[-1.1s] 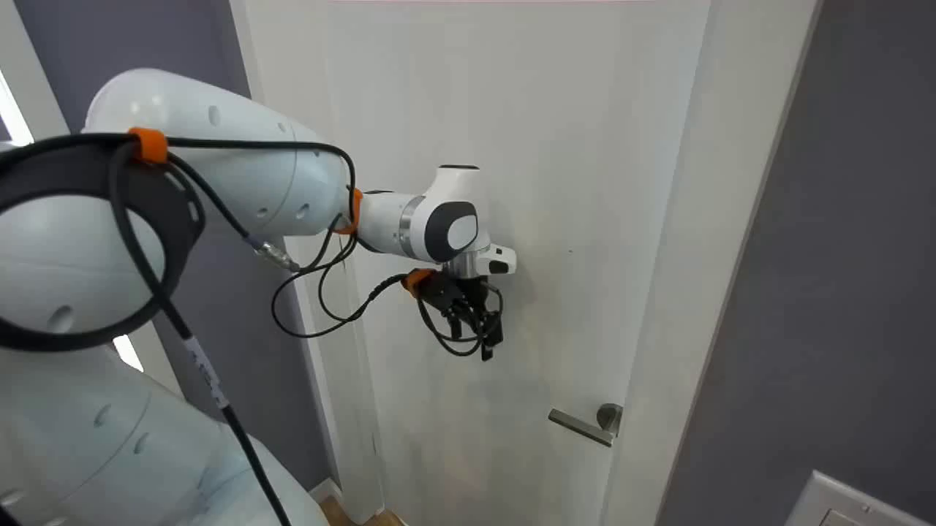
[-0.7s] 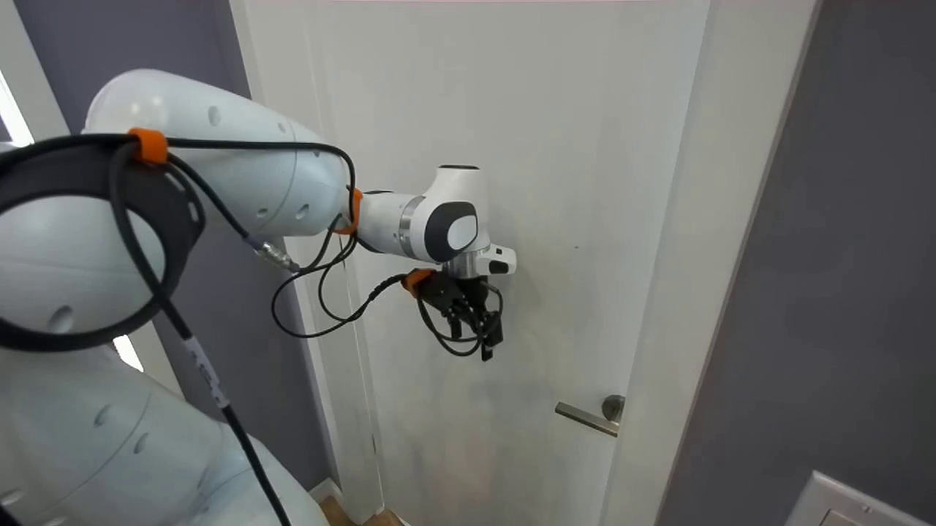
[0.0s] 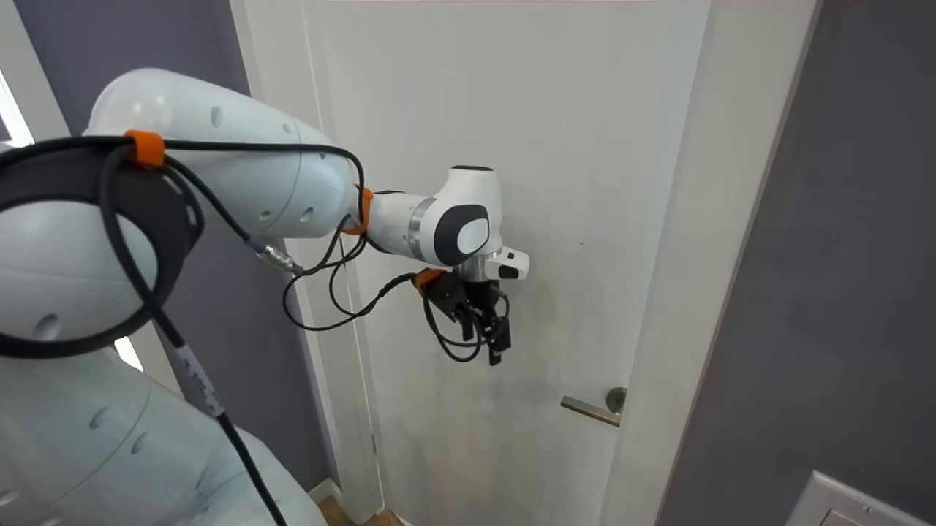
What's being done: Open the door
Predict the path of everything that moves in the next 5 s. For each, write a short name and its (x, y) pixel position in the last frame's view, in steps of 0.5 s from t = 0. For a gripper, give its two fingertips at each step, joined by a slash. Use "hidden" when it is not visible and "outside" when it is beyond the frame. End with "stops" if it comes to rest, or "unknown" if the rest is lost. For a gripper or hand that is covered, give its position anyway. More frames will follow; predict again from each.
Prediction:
white door with metal handle: (509, 278) (509, 278) (509, 278) (511, 275) (513, 273) (515, 270) (515, 265) (516, 260) (516, 256) stops
gripper: (496, 362)/(471, 340) (526, 364)/(510, 333) (541, 362)/(531, 325) (548, 354)/(539, 315) (546, 345)/(540, 307) (544, 323)/(535, 287) (546, 307)/(534, 273) (542, 293)/(528, 262) (537, 290)/(522, 261) (550, 305)/(531, 277) (543, 307)/(519, 281)

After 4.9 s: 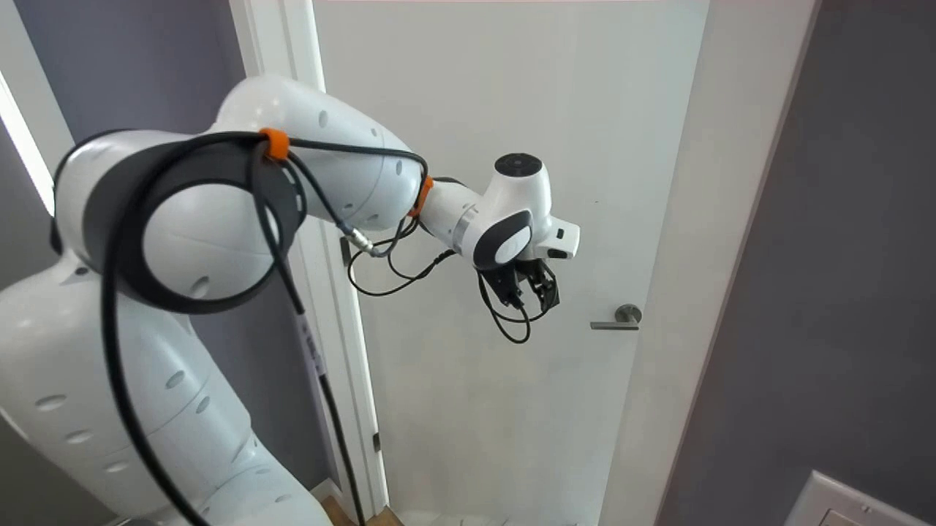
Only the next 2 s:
gripper: (546, 308)/(524, 281) (537, 307)/(510, 283) (528, 307)/(500, 286) (524, 309)/(494, 287) (521, 309)/(492, 287)

